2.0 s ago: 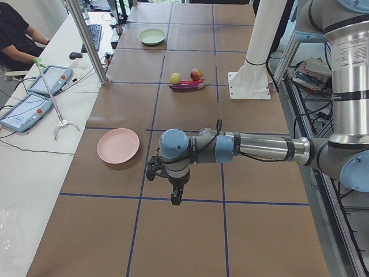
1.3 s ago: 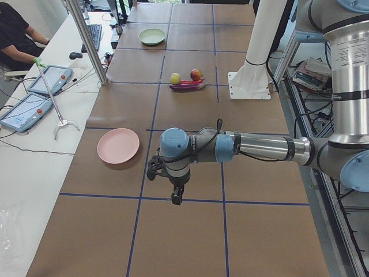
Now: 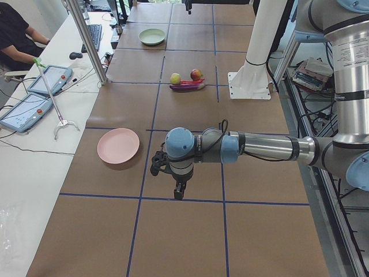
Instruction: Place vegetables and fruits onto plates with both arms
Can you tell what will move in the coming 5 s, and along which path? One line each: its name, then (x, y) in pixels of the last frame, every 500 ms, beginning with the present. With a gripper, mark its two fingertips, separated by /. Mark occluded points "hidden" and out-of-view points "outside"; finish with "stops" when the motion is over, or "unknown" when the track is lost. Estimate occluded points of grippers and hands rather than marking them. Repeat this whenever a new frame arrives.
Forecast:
red pomegranate: (196, 74) (196, 74) (196, 74) (196, 74) (194, 71) (191, 66) (171, 45) (157, 32) (157, 33) (156, 35) (148, 35)
robot's left gripper: (181, 196)/(186, 175) (179, 195)/(185, 175) (180, 194)/(186, 175) (181, 196)/(187, 176) (181, 196)/(187, 176) (181, 193)/(187, 173) (182, 192)/(188, 172) (190, 192)/(195, 172) (192, 190)/(197, 170) (191, 188)/(197, 168) (191, 187)/(197, 167)
robot's right gripper: (188, 20)/(186, 16) (186, 47)/(186, 43) (187, 66)/(188, 60) (193, 75)/(193, 68) (194, 80)/(194, 72) (190, 73)/(190, 67) (167, 45)/(168, 39) (153, 36)/(154, 31) (152, 37)/(154, 31) (152, 38)/(154, 32) (156, 48)/(159, 43)

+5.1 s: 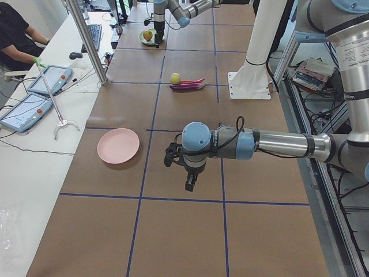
yellow-green peach: (175, 78) (175, 78) (175, 78) (175, 78) (175, 78) (175, 78) (175, 78) (169, 64) (161, 43) (153, 23) (151, 26)
robot's left gripper: (191, 187)/(197, 167) (191, 187)/(197, 168) (191, 187)/(197, 167) (191, 183)/(197, 164) (184, 174)/(189, 155) (180, 165)/(185, 146) (176, 153)/(180, 135) (175, 130)/(179, 115) (181, 108)/(184, 95) (182, 99)/(184, 87) (183, 97)/(185, 86)
robot's right gripper: (157, 49)/(160, 44) (165, 65)/(170, 60) (169, 77)/(175, 69) (171, 80)/(176, 72) (170, 80)/(175, 72) (172, 82)/(176, 74) (174, 84)/(178, 77) (167, 71)/(171, 65) (158, 42)/(161, 37) (152, 28)/(154, 23) (150, 31)/(152, 26)

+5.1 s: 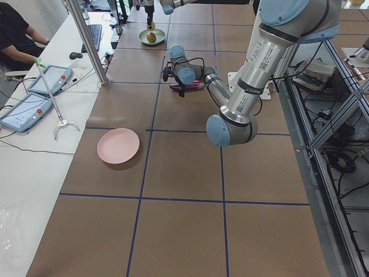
purple eggplant: (187, 87) (187, 87) (187, 87) (186, 87) (177, 86) (167, 85) (138, 104) (131, 121) (126, 137) (124, 144) (125, 145)
robot's left gripper: (183, 97)/(185, 86) (185, 95)/(186, 84) (185, 93)/(186, 83) (187, 93)/(187, 84) (189, 93)/(190, 88) (175, 88)/(175, 84) (141, 109)/(141, 104) (124, 145)/(124, 140) (127, 147)/(127, 143) (128, 148)/(128, 138) (134, 124)/(133, 111)
robot's right gripper: (150, 31)/(151, 26) (150, 34)/(151, 29) (147, 28)/(149, 23) (148, 25)/(149, 20) (148, 21)/(150, 17) (156, 14)/(158, 10) (172, 11)/(173, 8) (174, 14)/(176, 11) (176, 16)/(178, 13) stops

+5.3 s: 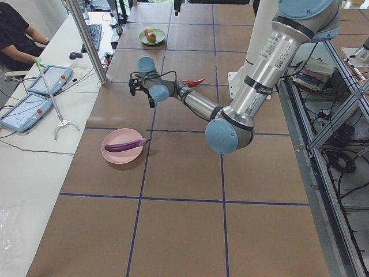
red chili pepper: (191, 83) (191, 83) (188, 83) (182, 83) (170, 89) (139, 112) (130, 125) (125, 136) (123, 139) stops
robot's left gripper: (164, 101)/(162, 88) (186, 87)/(185, 76) (187, 88)/(185, 79) (183, 86)/(182, 81) (164, 91)/(163, 86) (131, 115)/(129, 111) (117, 137)/(116, 132) (118, 141)/(114, 130) (128, 136)/(126, 121) (148, 143)/(149, 126) (162, 156)/(167, 138)
robot's right gripper: (176, 17)/(179, 14) (178, 15)/(180, 12) (178, 15)/(181, 11) (178, 16)/(181, 12) (178, 16)/(181, 12) (178, 15)/(181, 12) (178, 15)/(181, 11) (179, 14)/(181, 11) (182, 12)/(183, 7) (188, 6)/(187, 2) (194, 3)/outside

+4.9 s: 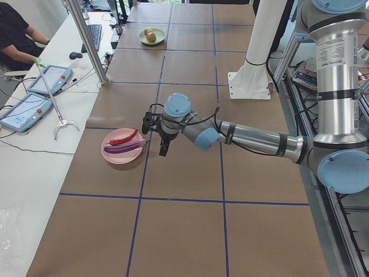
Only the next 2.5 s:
robot's left gripper: (162, 154)/(166, 136) (164, 168)/(171, 149) (180, 186)/(186, 166) (197, 196)/(200, 175) (196, 196)/(199, 175) (194, 198)/(197, 177)

